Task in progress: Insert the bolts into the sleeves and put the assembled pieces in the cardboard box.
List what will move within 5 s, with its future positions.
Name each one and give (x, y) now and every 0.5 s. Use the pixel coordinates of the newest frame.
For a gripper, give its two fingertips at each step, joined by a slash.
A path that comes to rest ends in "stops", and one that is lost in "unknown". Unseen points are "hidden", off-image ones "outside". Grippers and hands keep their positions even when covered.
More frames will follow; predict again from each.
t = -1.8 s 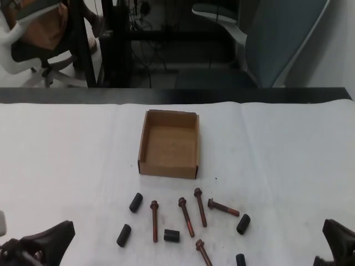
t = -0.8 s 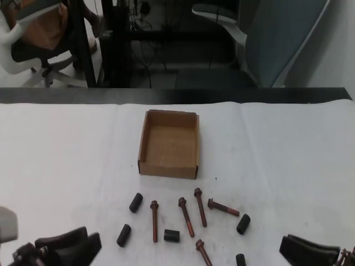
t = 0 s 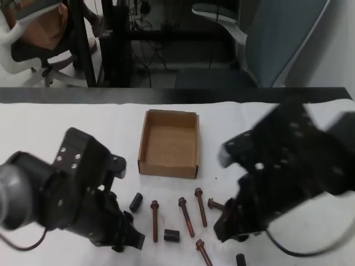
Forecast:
rusty bolt: (205, 257) hidden hidden (203, 227) (162, 109) (153, 92) (151, 98) (150, 99) (147, 125) (156, 128) (169, 127)
black sleeve: hidden hidden hidden hidden (159, 154) (152, 145) (145, 137) (146, 134) hidden hidden (171, 134)
left gripper: (128, 216)/(118, 249) (125, 219)/(113, 247) (123, 224)/(113, 246) (126, 216)/(121, 232) (153, 157)/(163, 168) (150, 137)/(163, 148) (142, 130)/(155, 139) (142, 127)/(156, 137) (140, 124)/(154, 134) (153, 118)/(163, 128) (169, 115)/(176, 125)
right gripper: (230, 205)/(241, 238) (199, 247)/(218, 259) (200, 245)/(216, 253) (195, 217)/(205, 224) (162, 85)/(160, 100) (153, 64)/(147, 80) (151, 70)/(143, 84) (149, 72)/(141, 86) (149, 96)/(138, 108) (187, 149)/(190, 173) (228, 212)/(245, 245)

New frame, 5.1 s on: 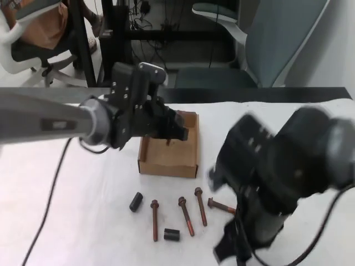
cardboard box: (169, 144) (169, 143) (167, 144) (162, 153) (161, 155) (161, 155) (164, 160) (172, 144) (175, 142) (178, 140) (180, 138)
rusty bolt: (172, 129) (180, 117) (179, 125) hidden (164, 129) (164, 129) (182, 139) (187, 125) (186, 122) (186, 119) (185, 116)
black sleeve: (171, 134) (178, 123) (176, 133) hidden (165, 138) (165, 138) (181, 149) (186, 133) (186, 130) (186, 127) (186, 125)
left gripper: (173, 117)/(179, 127) (176, 106)/(181, 124) (153, 145)/(166, 158) (148, 154)/(173, 169) (133, 168)/(142, 177) (129, 166)/(140, 171) (129, 164)/(136, 168) (139, 153)/(146, 158) (132, 165)/(154, 171) (126, 177)/(162, 184) (123, 190)/(167, 197)
right gripper: (229, 227)/(247, 258) (229, 265)/(250, 265) (229, 265)/(250, 265) (230, 265)/(250, 265) (233, 265)/(248, 265) (234, 265)/(248, 265) (234, 265)/(248, 265) (234, 265)/(248, 265) (231, 258)/(244, 262) (228, 250)/(240, 259) (227, 240)/(236, 252)

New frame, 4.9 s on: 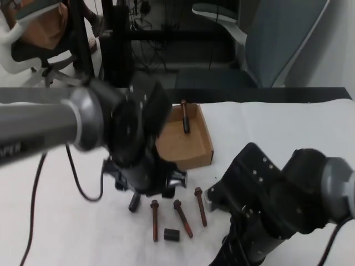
rusty bolt: (155, 221) (154, 220) (160, 208) (194, 155) (213, 158) (214, 163) (215, 164) (215, 184) (222, 166) (229, 147) (199, 108)
black sleeve: hidden hidden (241, 212) (253, 200) (232, 201) (220, 206) (219, 207) (216, 212) (223, 178) (229, 144) (198, 106)
black sleeve: (134, 202) hidden hidden hidden hidden hidden hidden hidden hidden (106, 161) (106, 161)
black sleeve: (172, 235) (172, 235) (173, 235) (179, 237) (179, 236) (179, 236) (179, 236) hidden hidden (179, 236) (179, 236)
left gripper: (121, 187)/(169, 195) (133, 201)/(161, 204) (151, 196)/(163, 197) (189, 123)/(203, 132) (208, 114)/(224, 129) (210, 120)/(225, 136) (210, 120)/(225, 136) (211, 141)/(226, 158) (152, 122)/(166, 137) (93, 104)/(107, 116) (109, 145)/(95, 164)
right gripper: (226, 244)/(236, 256) (231, 224)/(233, 238) (241, 205)/(235, 219) (257, 194)/(245, 211) (235, 193)/(223, 215) (223, 198)/(211, 218) (223, 199)/(209, 217) (221, 205)/(207, 224) (225, 170)/(214, 186) (229, 136)/(221, 147) (197, 95)/(190, 107)

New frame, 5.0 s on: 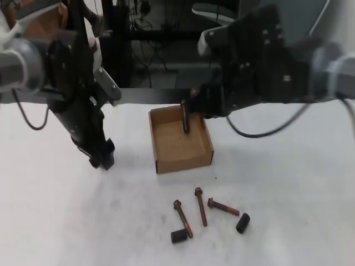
rusty bolt: (199, 108) (186, 136) (184, 148) stops
rusty bolt: (223, 207) (223, 207) (223, 207) (223, 207) (223, 208) (217, 197) (207, 142) (202, 110) (193, 131) (193, 136) (194, 139)
black sleeve: (198, 106) (186, 137) (186, 151) stops
black sleeve: (106, 161) hidden hidden hidden hidden hidden (167, 184) (188, 183) (188, 167) (190, 166) (192, 168)
left gripper: (109, 145)/(95, 164) (112, 150)/(99, 165) (114, 159)/(108, 171) (131, 127)/(123, 142) (141, 125)/(137, 139) (149, 148)/(149, 163) (168, 177)/(170, 192) (188, 176)/(196, 188) (185, 160)/(196, 171) (186, 159)/(198, 169) (188, 162)/(200, 172)
right gripper: (197, 95)/(190, 107) (181, 114)/(188, 127) (190, 116)/(211, 125) (207, 156)/(222, 173) (216, 185)/(224, 201) (215, 188)/(218, 202) (208, 134)/(207, 148) (205, 100)/(195, 112) (198, 119)/(186, 132) (197, 122)/(186, 135) (198, 124)/(187, 136)

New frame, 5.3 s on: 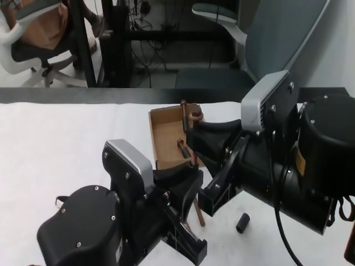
rusty bolt: (195, 141) (180, 143) (168, 144) (168, 137) (170, 133) (174, 138) hidden hidden hidden hidden hidden
rusty bolt: (197, 207) (197, 207) (197, 207) (197, 207) (197, 207) (197, 207) (197, 207) (197, 207) (197, 207) (199, 191) (204, 152)
black sleeve: (193, 170) (179, 151) (169, 136) hidden hidden (175, 139) hidden hidden hidden hidden hidden
black sleeve: (243, 223) (243, 223) (243, 223) (243, 223) (244, 222) (250, 215) (270, 179) (274, 173) (271, 168) (278, 156) (278, 177)
left gripper: (190, 163)/(201, 173) (177, 143)/(187, 152) (167, 126)/(176, 134) (168, 121)/(175, 130) (169, 115)/(175, 128) (174, 110)/(177, 133) (163, 172)/(197, 183) (171, 189)/(210, 192) (177, 195)/(207, 197) (188, 179)/(204, 181) (198, 133)/(209, 139)
right gripper: (199, 125)/(187, 137) (230, 141)/(214, 153) (253, 159)/(239, 174) (242, 189)/(256, 210) (235, 213)/(269, 235) (244, 209)/(261, 218) (268, 171)/(273, 183) (273, 164)/(276, 178) (270, 160)/(273, 174) (280, 147)/(276, 160) (281, 168)/(270, 181)

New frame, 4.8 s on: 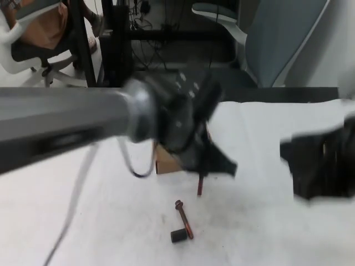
rusty bolt: (201, 175) (207, 118) (212, 160) (211, 157) (212, 157) (214, 182) (240, 163) (231, 130) (229, 118) (208, 108) (197, 126)
black sleeve: (287, 151) (263, 216) (216, 212) (211, 195) (213, 186) (214, 171) (238, 154) (229, 121) (226, 109) (205, 102) (194, 120)
left gripper: (196, 161)/(206, 163) (200, 91)/(212, 102) (206, 131)/(220, 144) (205, 127)/(219, 140) (205, 126)/(220, 140) (201, 136)/(229, 166) (180, 115)/(217, 139) (175, 215)/(199, 241) (175, 222)/(166, 247) (177, 218)/(159, 239) (177, 231)/(159, 252)
right gripper: (292, 141)/(282, 152) (265, 209)/(252, 223) (220, 201)/(210, 214) (216, 181)/(203, 195) (217, 172)/(205, 188) (221, 158)/(209, 173) (244, 146)/(231, 155) (234, 112)/(223, 122) (230, 102)/(220, 113) (207, 96)/(200, 107) (196, 111)/(190, 121)

